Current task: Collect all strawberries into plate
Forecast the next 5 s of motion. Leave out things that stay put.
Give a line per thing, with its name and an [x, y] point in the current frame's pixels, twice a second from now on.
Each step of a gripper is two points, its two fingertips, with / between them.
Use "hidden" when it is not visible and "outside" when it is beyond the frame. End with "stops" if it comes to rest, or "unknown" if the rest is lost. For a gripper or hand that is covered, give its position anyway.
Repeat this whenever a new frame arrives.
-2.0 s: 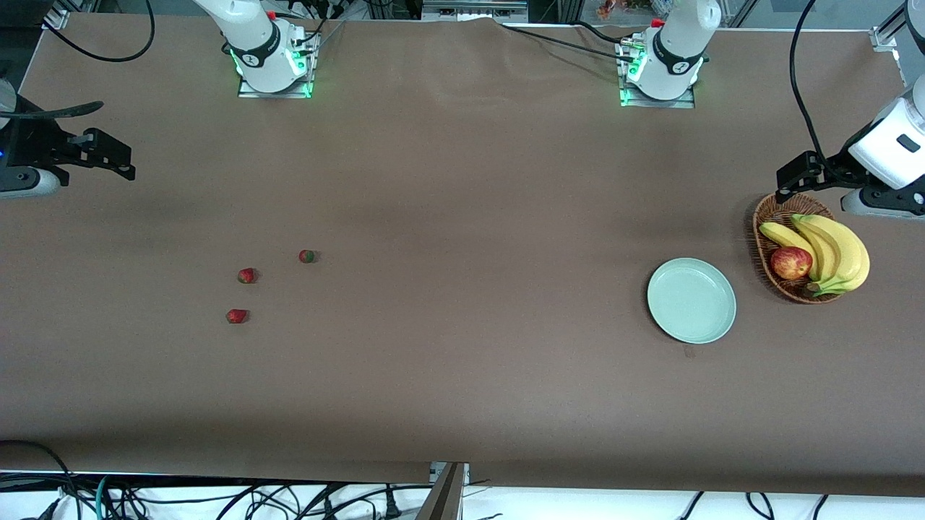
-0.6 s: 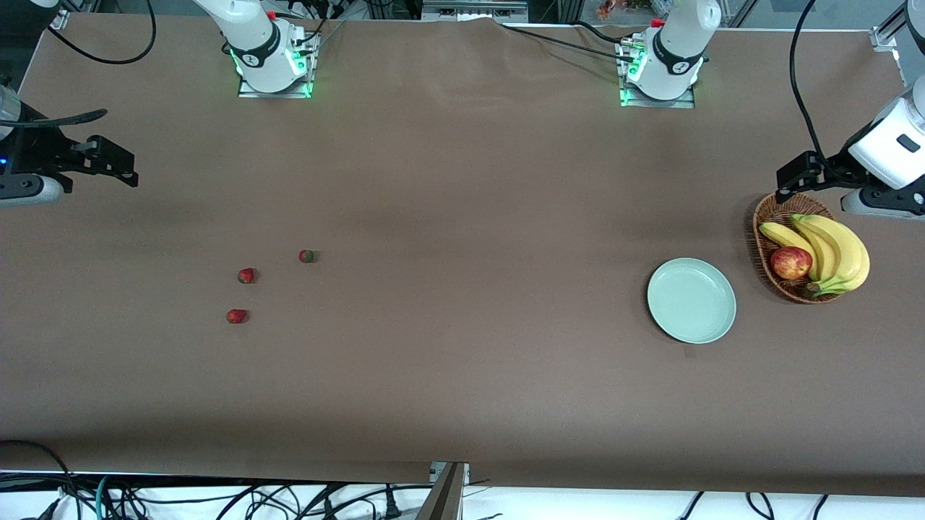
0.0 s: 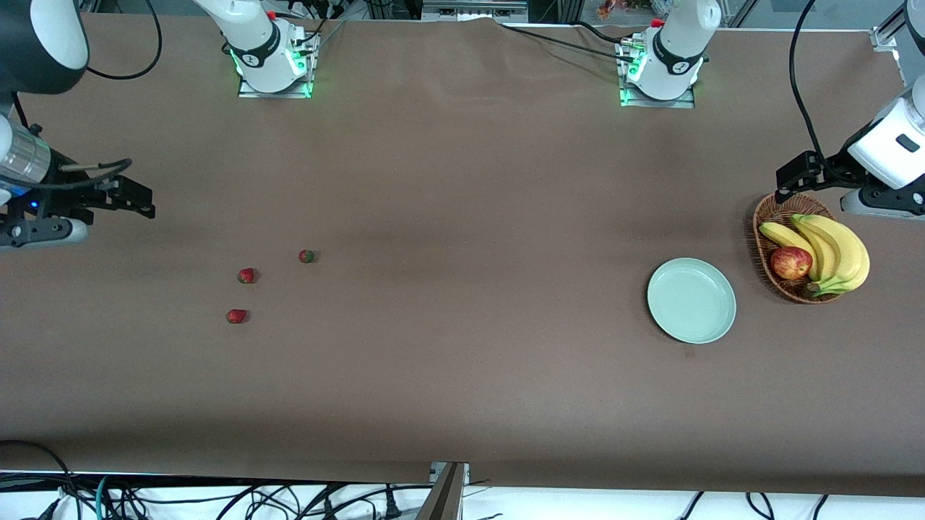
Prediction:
red strawberry: [236, 315] [236, 315] [236, 315] [236, 315] [236, 315] [241, 318] [265, 326] [391, 303] [500, 268] [544, 251] [545, 271]
robot's right gripper: [94, 220]/[150, 214] [151, 280]/[197, 275] [190, 306]/[231, 302] [215, 314]/[253, 310] [218, 315]/[255, 311] [233, 316]/[247, 314] [258, 326]/[272, 324] [388, 303]/[402, 305] [505, 263]/[519, 266] [540, 247]/[554, 247] [529, 250]/[561, 252]

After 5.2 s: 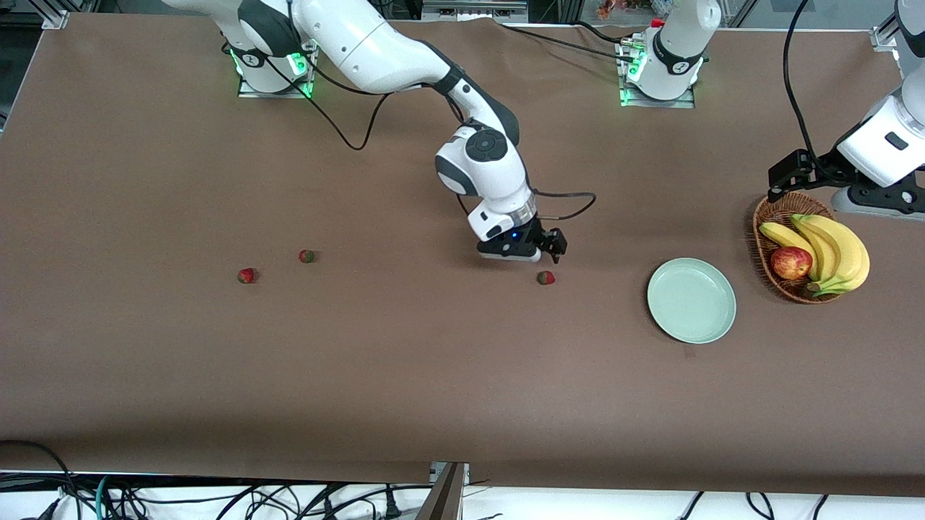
robot's left gripper: [771, 199]/[830, 206] [759, 198]/[818, 207] [680, 213]/[731, 226] [608, 259]/[649, 274] [535, 282]/[569, 299] [531, 280]/[563, 299] [545, 288]/[557, 295] [624, 293]/[636, 301] [688, 292]/[703, 305] [678, 292]/[708, 319] [661, 302]/[697, 327]
robot's right gripper: [519, 258]/[556, 261] [445, 291]/[485, 296] [359, 309]/[401, 313] [316, 309]/[356, 309] [283, 297]/[323, 290] [277, 276]/[316, 269] [283, 262]/[320, 256] [291, 259]/[315, 255] [299, 258]/[313, 256] [311, 273]/[325, 271] [392, 287]/[406, 289]

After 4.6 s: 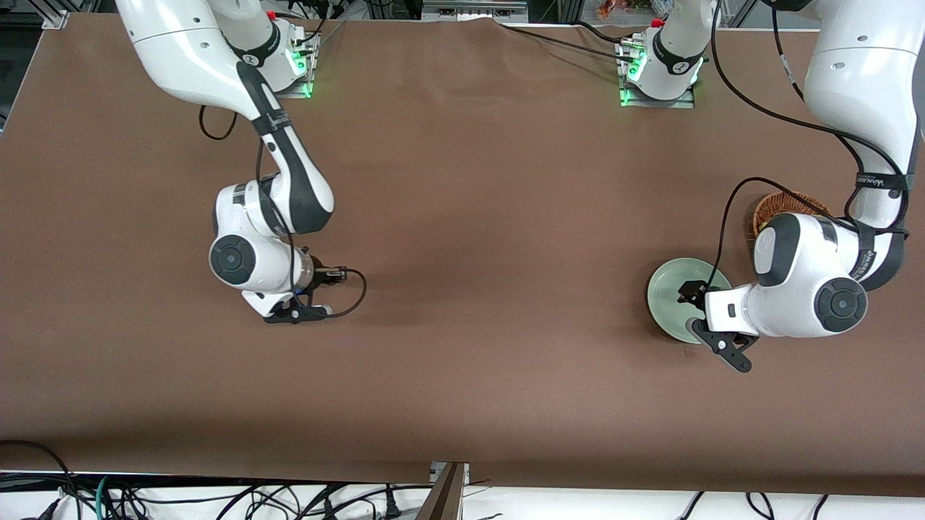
robot's left gripper: [681, 299]/[712, 327] [651, 302]/[689, 324] [624, 299]/[664, 315] [611, 297]/[651, 309] [605, 295]/[644, 307] [574, 292]/[613, 302] [542, 281]/[578, 284] [517, 270]/[551, 263] [519, 266]/[546, 259] [527, 264]/[538, 261] [540, 266]/[551, 263]
robot's right gripper: [323, 280]/[337, 279] [420, 289]/[434, 292] [504, 275]/[518, 278] [536, 264]/[549, 266] [522, 266]/[557, 271] [427, 302]/[468, 305] [306, 318]/[346, 313] [261, 307]/[300, 300] [240, 298]/[277, 288] [233, 289]/[269, 279] [232, 280]/[267, 270]

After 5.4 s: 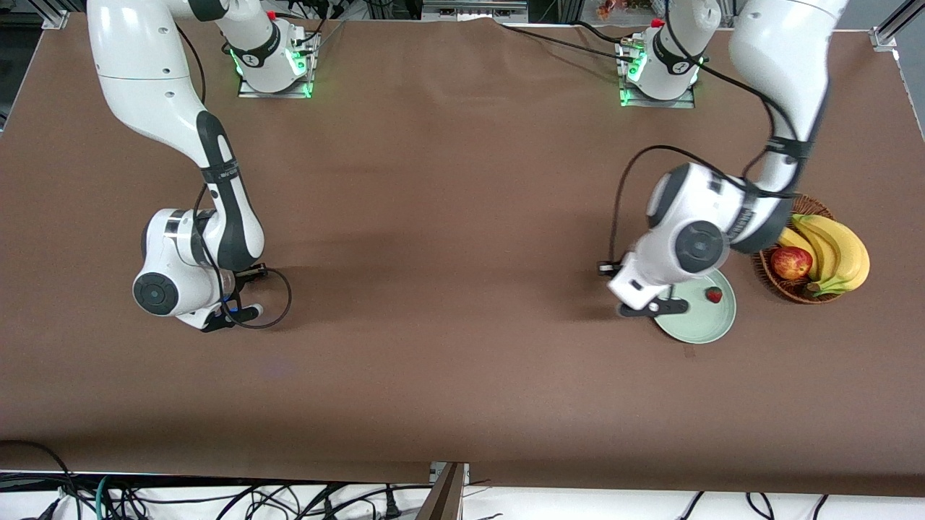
red strawberry: hidden hidden hidden hidden [529, 267] [535, 271] [542, 274] [548, 277] hidden hidden hidden
robot's left gripper: [609, 271]/[621, 270] [688, 279]/[700, 282] [679, 277]/[705, 285] [686, 280]/[724, 291] [688, 278]/[728, 290] [668, 276]/[709, 287] [623, 268]/[665, 274] [567, 261]/[607, 263] [522, 256]/[560, 256] [522, 264]/[559, 264] [524, 264]/[552, 264]
robot's right gripper: [244, 276]/[260, 271] [249, 280]/[262, 276] [339, 298]/[352, 297] [461, 284]/[474, 286] [524, 267]/[536, 269] [531, 259]/[556, 263] [454, 291]/[494, 298] [322, 305]/[368, 306] [202, 291]/[253, 287] [111, 255]/[167, 250] [92, 215]/[147, 213]

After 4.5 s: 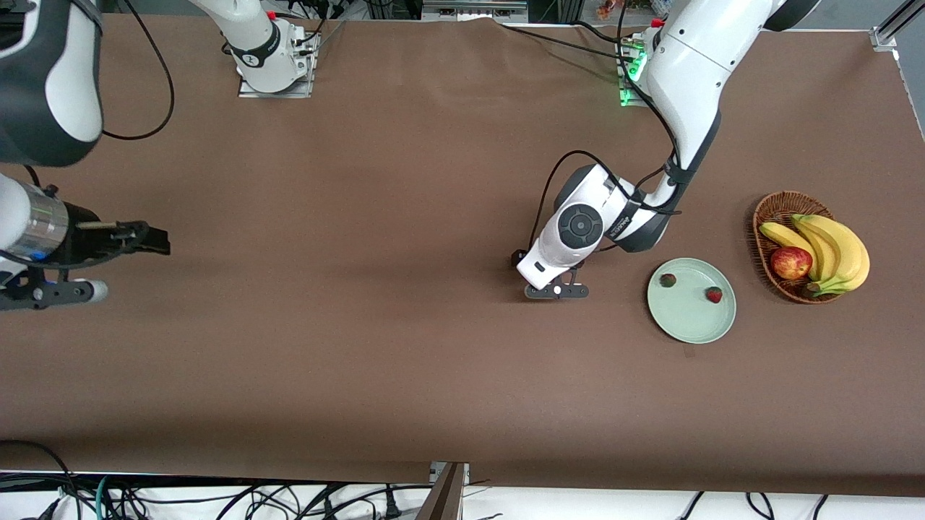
robot's left gripper: [522, 264]/[559, 264] [524, 264]/[552, 264] [531, 266]/[552, 267] [538, 272]/[562, 273] [539, 276]/[561, 277] [539, 276]/[561, 277] [543, 276]/[557, 276] [559, 275]/[573, 275] [662, 282]/[678, 286] [694, 300]/[710, 307] [688, 295]/[727, 312]
robot's right gripper: [111, 255]/[167, 250] [92, 215]/[147, 213] [65, 179]/[123, 177] [71, 167]/[127, 169] [74, 169]/[129, 172] stops

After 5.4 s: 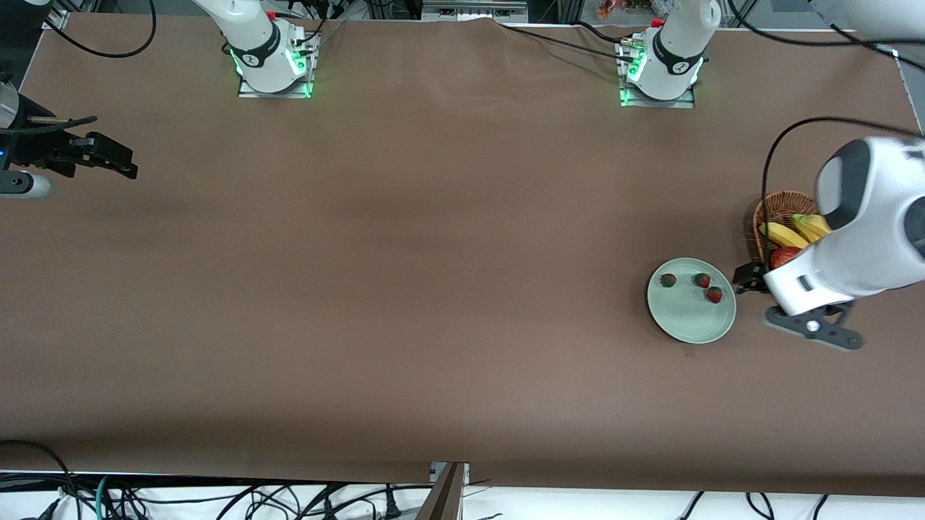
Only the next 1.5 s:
robot's left gripper: [741, 288]/[793, 305] [796, 244]/[860, 260] [793, 222]/[856, 234] [777, 182]/[838, 190]

